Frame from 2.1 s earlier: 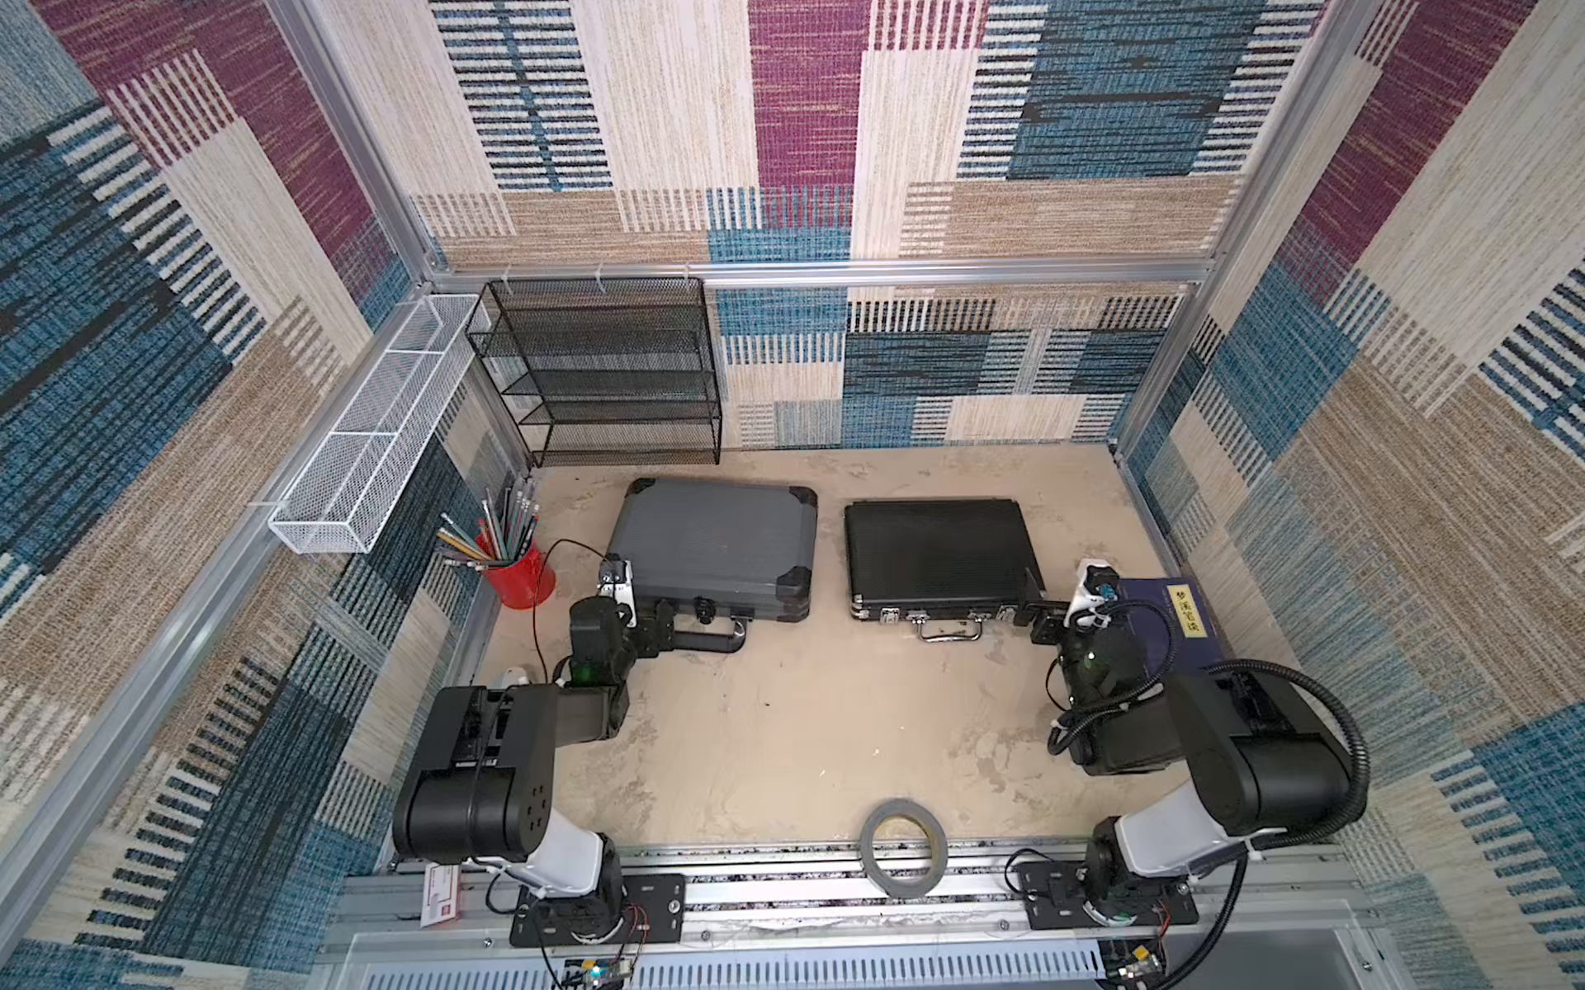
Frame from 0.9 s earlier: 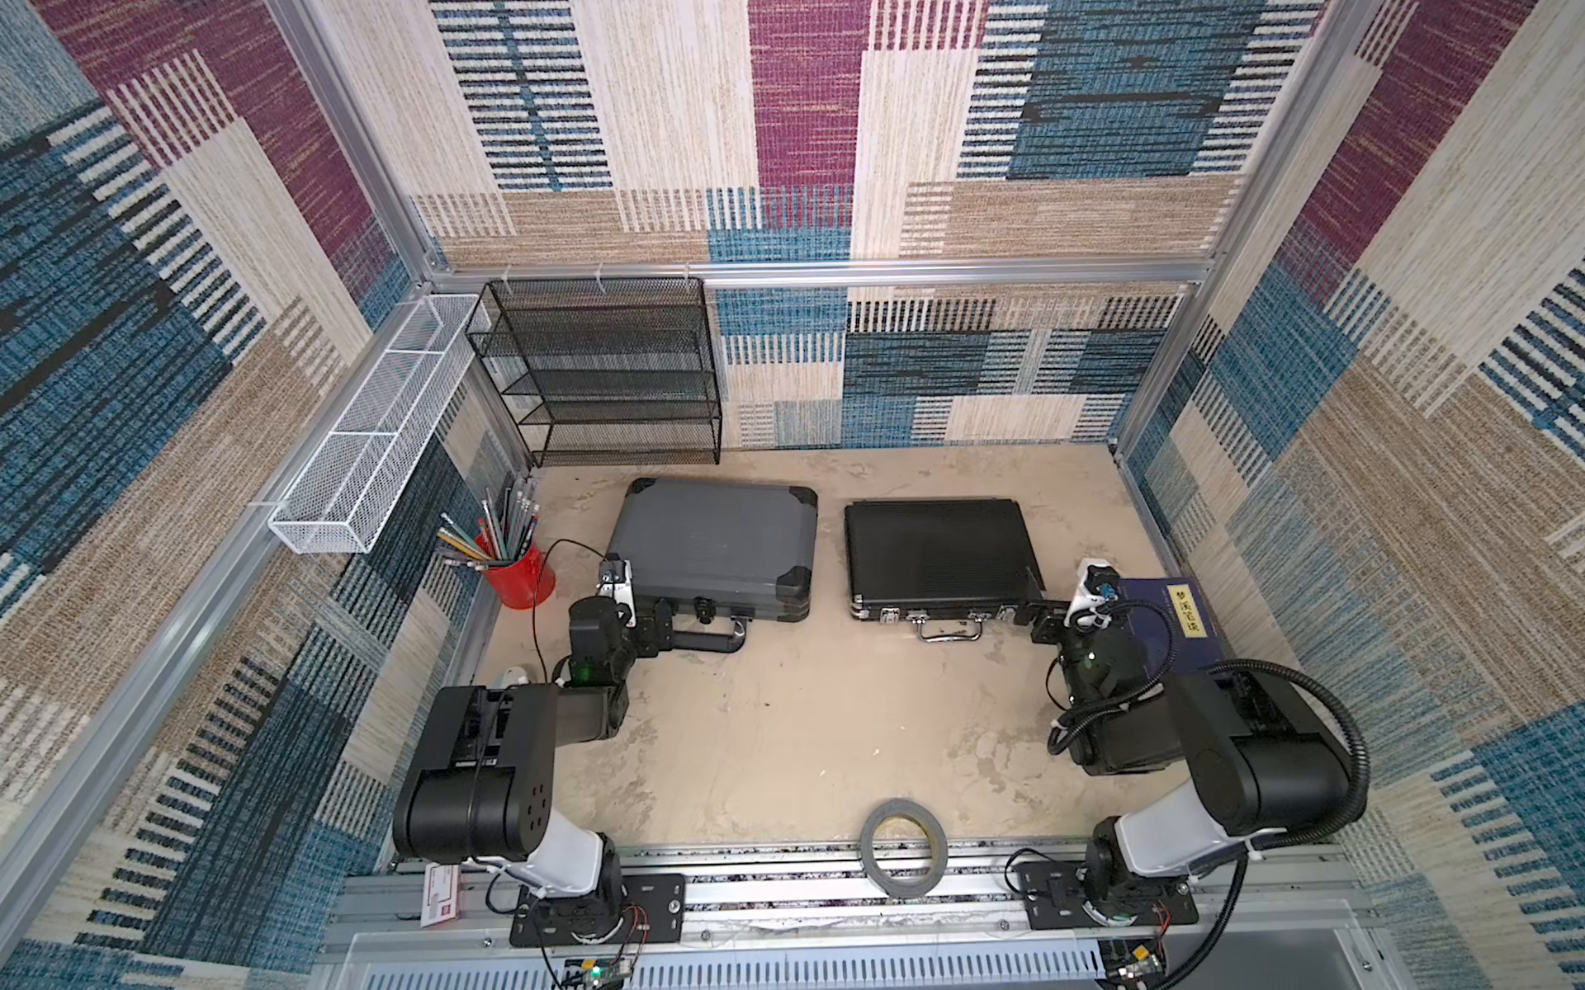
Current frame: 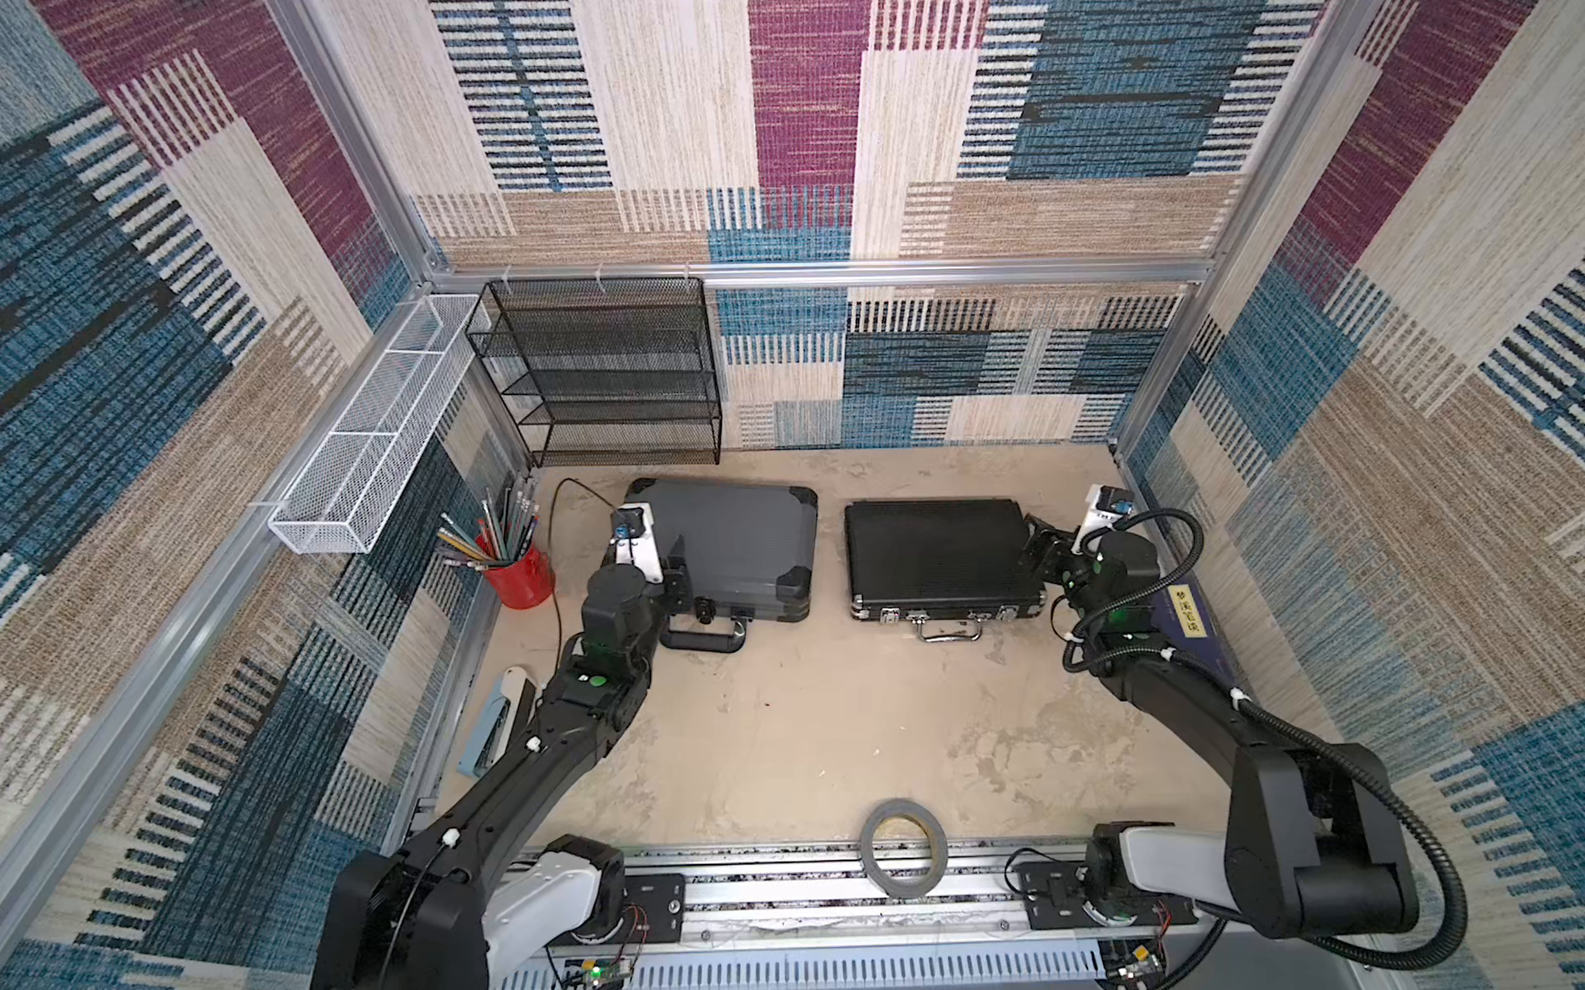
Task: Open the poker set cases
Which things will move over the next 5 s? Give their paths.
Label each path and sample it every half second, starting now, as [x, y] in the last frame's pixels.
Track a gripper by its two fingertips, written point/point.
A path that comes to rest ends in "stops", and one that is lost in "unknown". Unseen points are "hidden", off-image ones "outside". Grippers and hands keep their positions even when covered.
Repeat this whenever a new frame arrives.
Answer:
black poker case with silver latches: [941, 559] [941, 559] [941, 559] [945, 558] [955, 556] [971, 545] [998, 522] [1028, 512] stops
robot's left gripper: [648, 540]/[682, 539] [829, 561]/[857, 573] [883, 585]/[907, 592] [860, 580]/[886, 581] [852, 578]/[879, 578] [876, 572]/[898, 571] [921, 538]/[942, 537] [952, 533]/[977, 532] [942, 550]/[981, 548] [819, 478]/[864, 481] [645, 546]/[692, 537]
robot's right gripper: [1028, 518]/[1074, 529] [1016, 535]/[1056, 552] [1026, 553]/[1061, 573] [1025, 553]/[1058, 572] [1021, 558]/[1055, 578] [1027, 557]/[1054, 573] [1068, 514]/[1091, 526] [1097, 492]/[1120, 504] [1092, 477]/[1123, 493] [1052, 474]/[1089, 486] [928, 511]/[960, 519]

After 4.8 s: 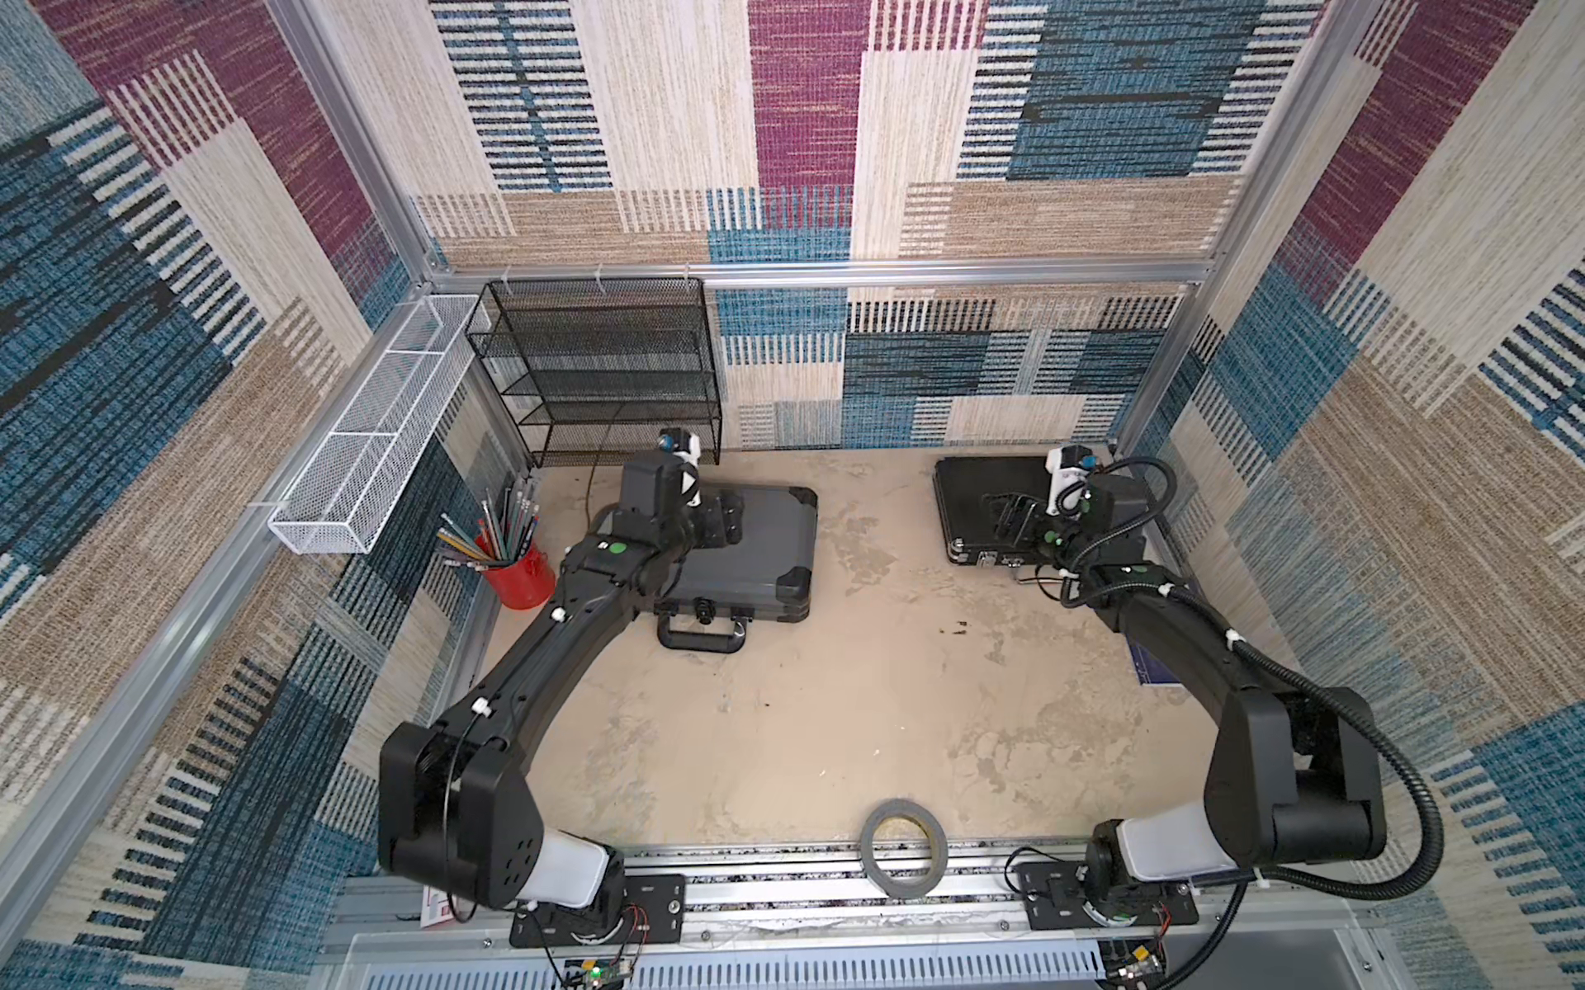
grey poker case with black corners: [711, 552] [711, 552] [711, 552] [717, 552] [727, 552] [737, 552] [763, 554] [778, 559] stops
robot's left gripper: [694, 506]/[741, 503] [620, 560]/[661, 544] [612, 547]/[652, 530] [608, 545]/[648, 531] [614, 544]/[646, 532] [641, 552]/[671, 544] [670, 572]/[699, 564] [681, 588]/[714, 578] [682, 584]/[713, 570] [680, 600]/[709, 588] [678, 598]/[708, 584]
robot's right gripper: [983, 500]/[1018, 510] [861, 526]/[888, 534] [805, 528]/[831, 537] [784, 534]/[812, 542] [785, 530]/[812, 536] [800, 530]/[827, 534] [828, 531]/[854, 534] [845, 536]/[872, 535] [846, 544]/[873, 542] [847, 558]/[873, 557] [850, 570]/[874, 572]

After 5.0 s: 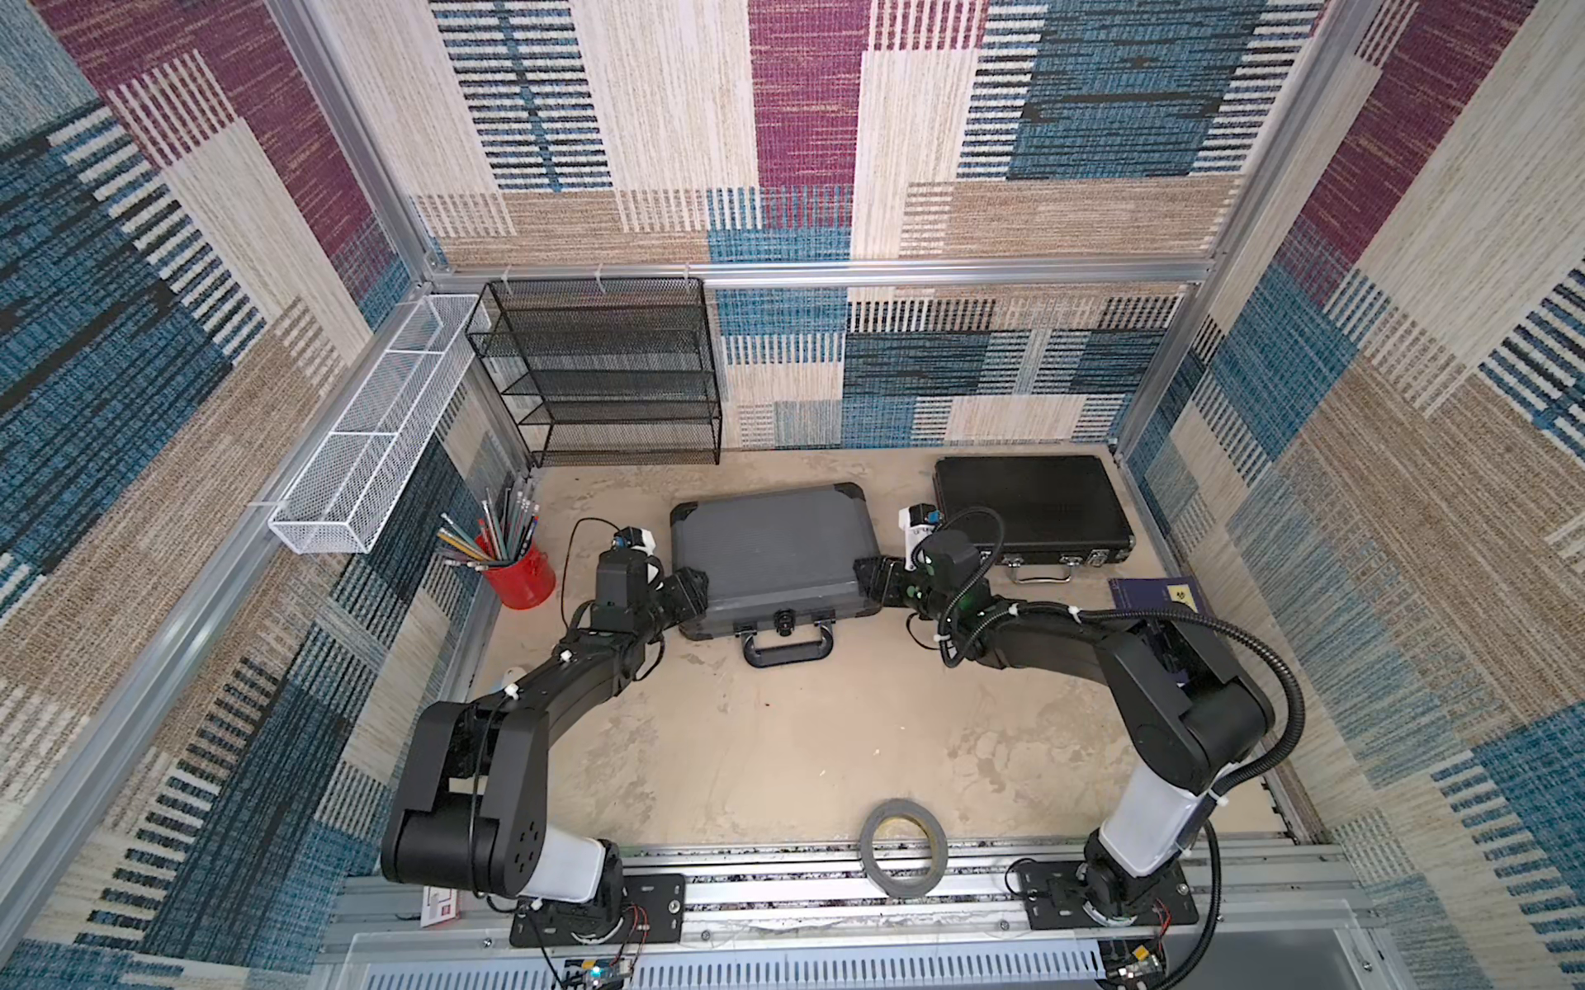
robot's left gripper: [678, 598]/[708, 584] [664, 588]/[696, 574] [644, 609]/[681, 597] [676, 640]/[713, 643] [676, 643]/[715, 646] [676, 643]/[714, 646] [672, 639]/[711, 641] [679, 636]/[716, 640] [697, 633]/[734, 642] stops
robot's right gripper: [850, 570]/[874, 572] [844, 588]/[870, 592] [860, 658]/[886, 658] [827, 670]/[851, 669] [809, 654]/[831, 655] [792, 650]/[812, 651] [788, 643]/[802, 644] [791, 636]/[802, 639] [785, 625]/[795, 628] [790, 638]/[806, 647] [782, 621]/[795, 639]

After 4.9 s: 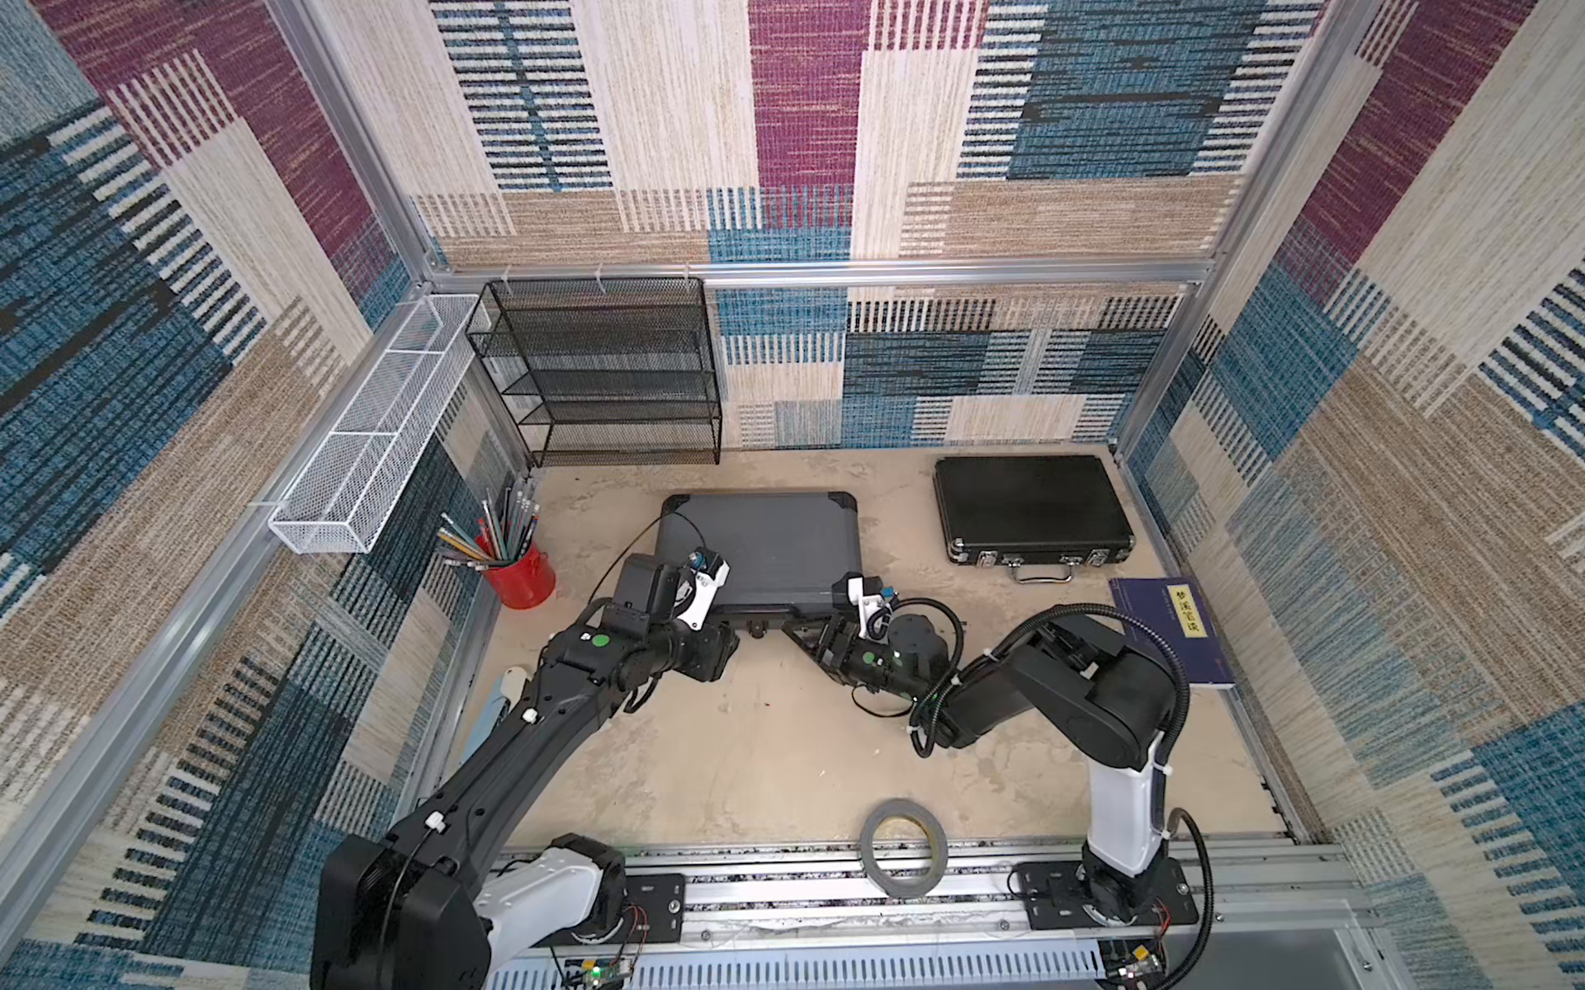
robot's left gripper: [700, 628]/[736, 643] [697, 629]/[733, 645] [695, 627]/[731, 643] [692, 622]/[727, 637] [689, 619]/[724, 634] [704, 618]/[737, 633] [710, 611]/[741, 626] [719, 605]/[754, 624] [723, 609]/[755, 638] [726, 610]/[756, 640] [732, 622]/[751, 648]
robot's right gripper: [784, 627]/[799, 643] [770, 598]/[779, 623] [755, 593]/[762, 623] [749, 595]/[758, 627] [763, 595]/[776, 632] [775, 608]/[790, 637] [783, 617]/[796, 638] [829, 661]/[861, 675] [852, 665]/[888, 658] [853, 656]/[882, 626] [836, 671]/[859, 645]

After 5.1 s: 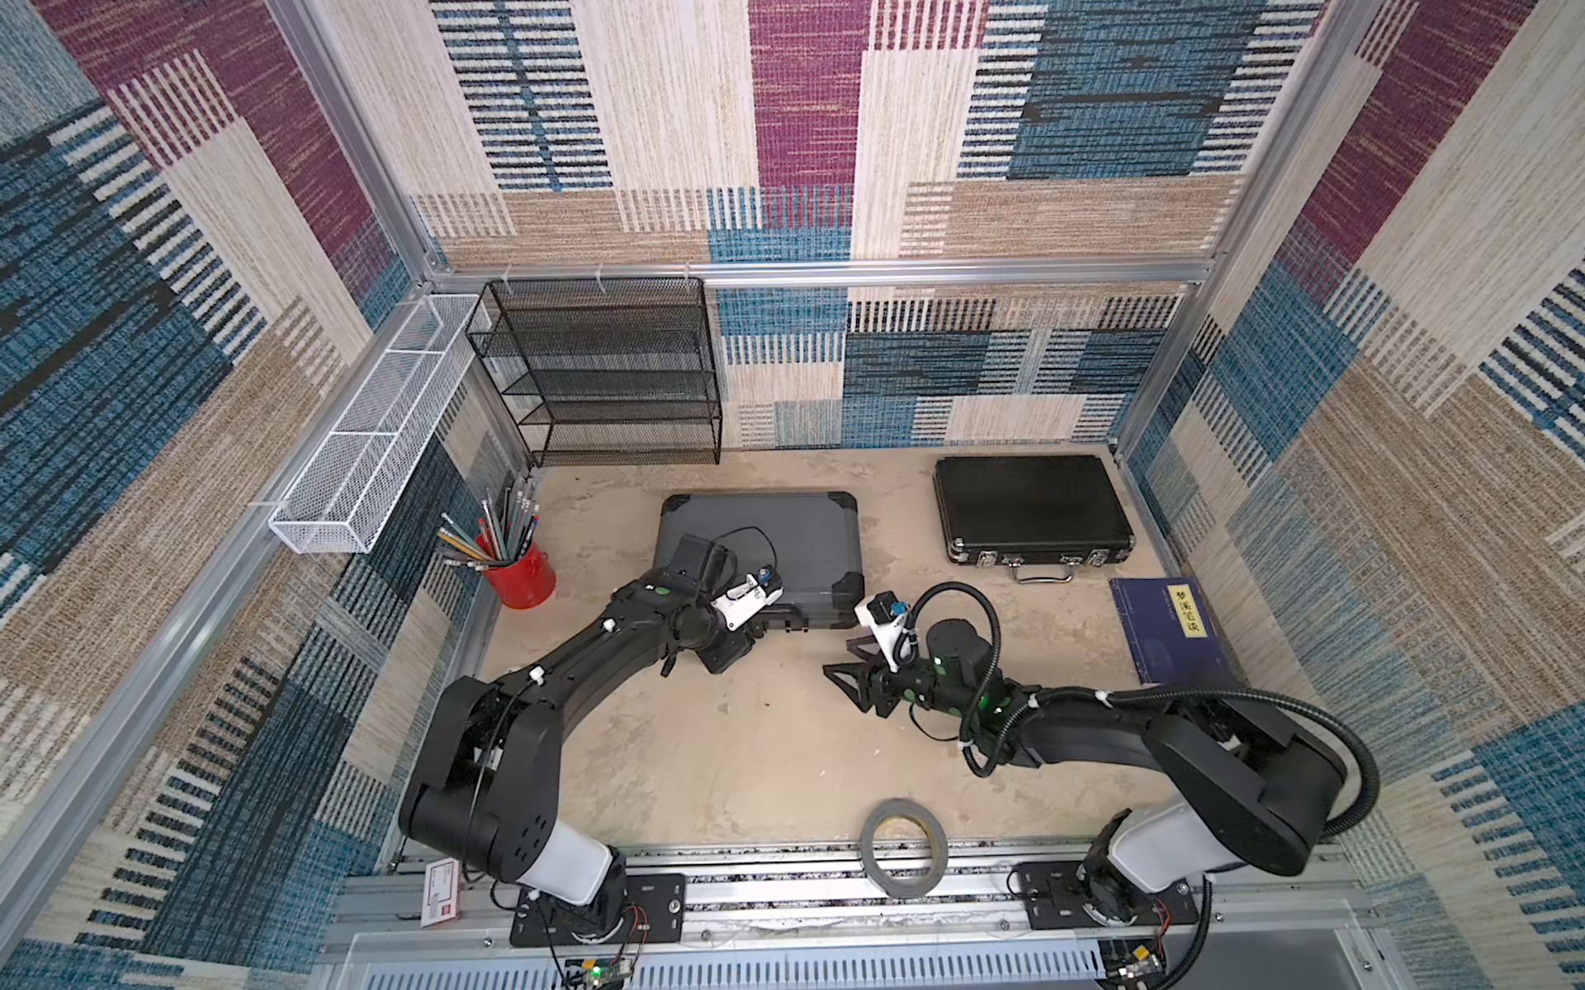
robot's left gripper: [730, 626]/[747, 651] [724, 609]/[745, 637] [724, 592]/[747, 625] [732, 589]/[752, 620] [726, 616]/[745, 647] [730, 605]/[748, 638] [735, 613]/[752, 647] [727, 616]/[736, 635] [729, 608]/[733, 618] [756, 570]/[762, 579] [772, 594]/[777, 603]
robot's right gripper: [824, 669]/[846, 647] [789, 637]/[808, 641] [791, 628]/[805, 647] [796, 629]/[808, 650] [798, 633]/[809, 653] [797, 635]/[809, 655] [797, 637]/[809, 657] [798, 636]/[808, 657] [808, 654]/[821, 670] [808, 636]/[823, 652] [812, 612]/[822, 635]

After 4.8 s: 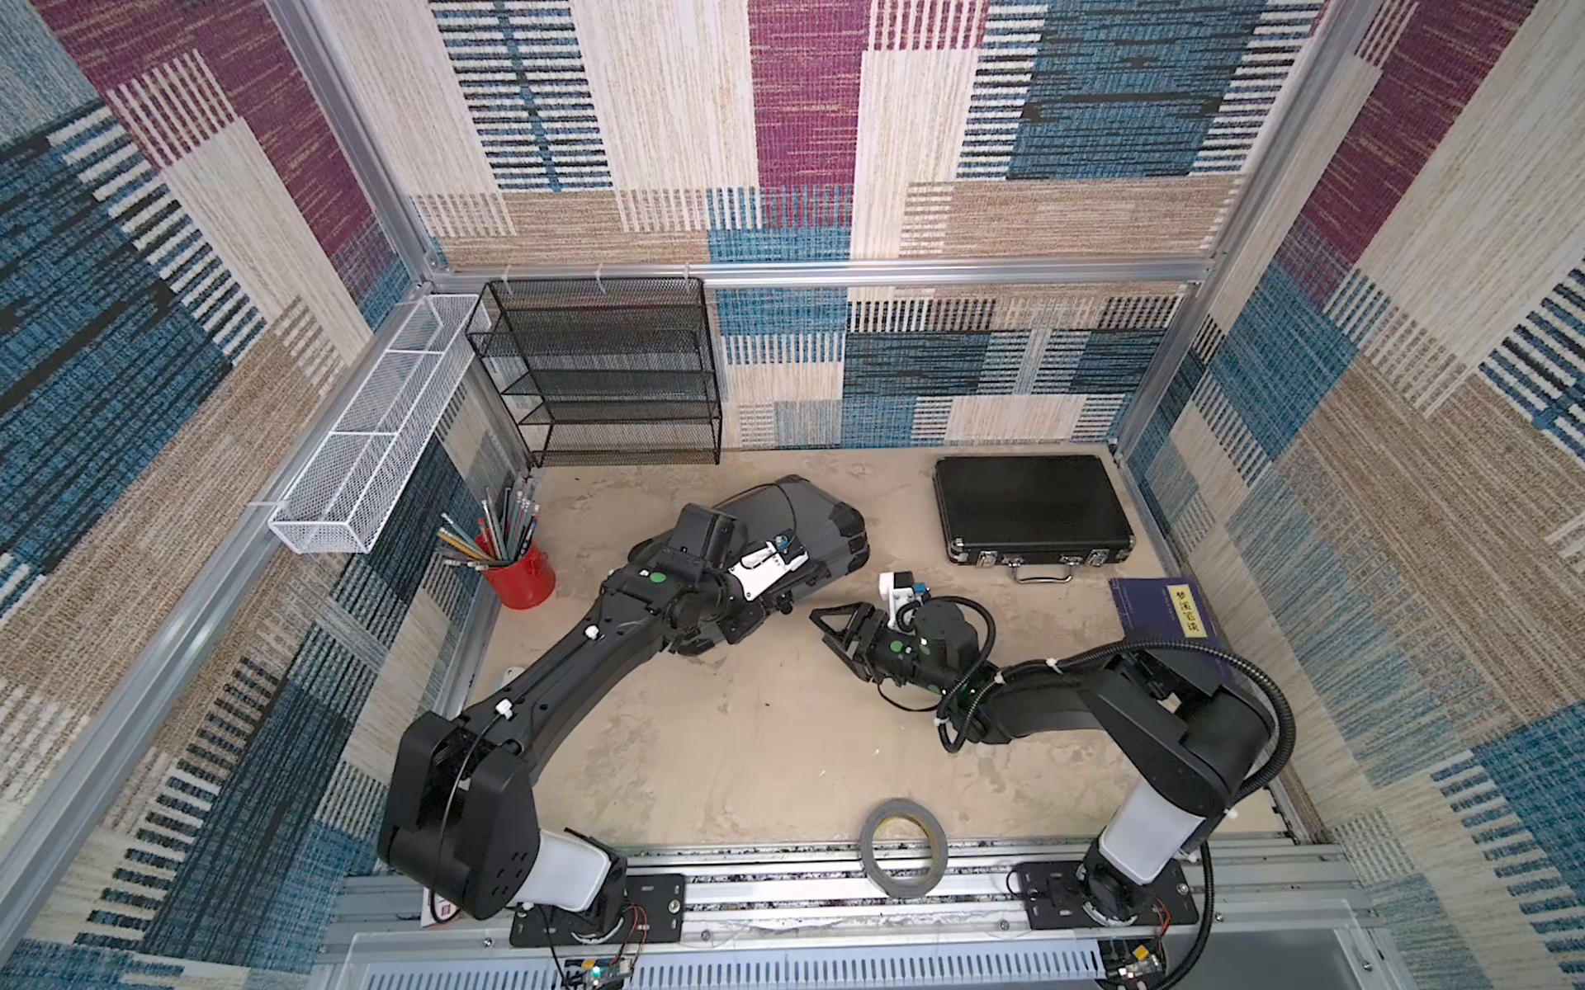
robot's left gripper: [768, 592]/[773, 601] [774, 595]/[780, 603] [781, 589]/[787, 597] [785, 589]/[791, 597] [788, 581]/[794, 589] [789, 586]/[796, 594] [790, 590]/[796, 598] [787, 617]/[792, 626] [782, 626]/[787, 635] [778, 647]/[782, 656] [779, 652]/[783, 662]
robot's right gripper: [812, 616]/[824, 636] [806, 601]/[813, 624] [797, 594]/[803, 615] [794, 595]/[798, 611] [794, 595]/[797, 603] [799, 595]/[801, 600] [800, 600]/[802, 604] [818, 631]/[823, 640] [839, 646]/[845, 655] [879, 630]/[888, 638] [874, 643]/[893, 657]

